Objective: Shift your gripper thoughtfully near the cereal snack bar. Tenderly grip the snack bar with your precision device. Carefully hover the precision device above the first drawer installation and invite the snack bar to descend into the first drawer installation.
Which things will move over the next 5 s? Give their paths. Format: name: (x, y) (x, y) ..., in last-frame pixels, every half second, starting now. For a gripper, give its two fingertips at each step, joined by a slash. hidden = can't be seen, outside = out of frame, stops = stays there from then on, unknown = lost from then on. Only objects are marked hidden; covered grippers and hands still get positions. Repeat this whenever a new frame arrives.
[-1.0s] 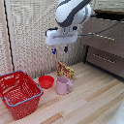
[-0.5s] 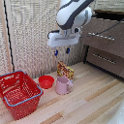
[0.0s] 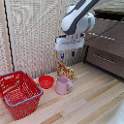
yellow cereal snack bar box: (65, 72) (65, 72) (65, 72) (65, 72) (67, 72) (68, 63) (70, 48) (73, 33) (79, 18) (85, 3) hidden
gripper: (73, 56)/(64, 57) (74, 61)/(65, 63) (72, 67)/(63, 69) (70, 71)/(62, 73) (67, 71)/(65, 72) (69, 62)/(67, 63) (70, 48)/(67, 48) (71, 31)/(69, 32) (73, 15)/(70, 15) outside outside

